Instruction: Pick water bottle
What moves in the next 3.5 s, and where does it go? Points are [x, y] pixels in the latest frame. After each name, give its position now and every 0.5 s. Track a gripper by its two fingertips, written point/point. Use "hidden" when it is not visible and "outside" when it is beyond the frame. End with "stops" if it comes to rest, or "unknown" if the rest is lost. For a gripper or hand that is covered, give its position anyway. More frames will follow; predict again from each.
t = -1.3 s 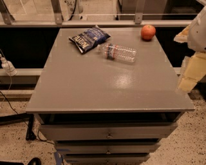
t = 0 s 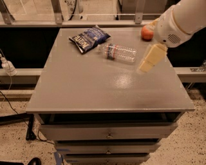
clear plastic water bottle: [118, 53] [118, 53] [118, 53] [118, 53] [118, 53] [116, 54] [114, 53] [113, 52]
robot gripper: [140, 72]/[146, 27] [124, 68]/[136, 29] [109, 63]/[126, 31] [107, 63]/[123, 35] [107, 65]/[121, 40] [109, 61]/[118, 45] [110, 57]/[115, 44] [110, 55]/[114, 43]

